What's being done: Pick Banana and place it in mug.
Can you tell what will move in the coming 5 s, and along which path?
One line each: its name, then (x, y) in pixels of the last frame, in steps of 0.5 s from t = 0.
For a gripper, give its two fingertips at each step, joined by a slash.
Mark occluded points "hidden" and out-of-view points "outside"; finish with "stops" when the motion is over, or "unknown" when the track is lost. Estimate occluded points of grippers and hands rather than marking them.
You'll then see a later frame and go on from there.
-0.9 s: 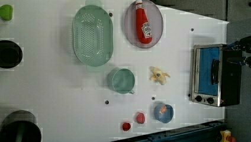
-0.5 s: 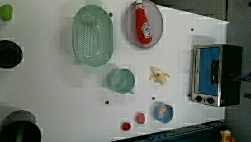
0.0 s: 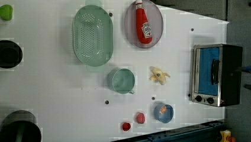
peeled plush banana: (159, 76) (159, 76) (159, 76) (159, 76) (166, 76) (176, 75) (178, 77) (167, 83) (156, 88) (141, 85) (128, 82)
robot gripper: (236, 69)/(244, 86) (180, 74)/(192, 83) (166, 78)/(178, 82) (156, 79)/(168, 81) (160, 79)/(169, 80) (171, 78)/(177, 79) (173, 81)/(177, 81) (162, 87)/(166, 88) (151, 93)/(155, 94) (136, 89)/(140, 90) (124, 86)/(128, 87)

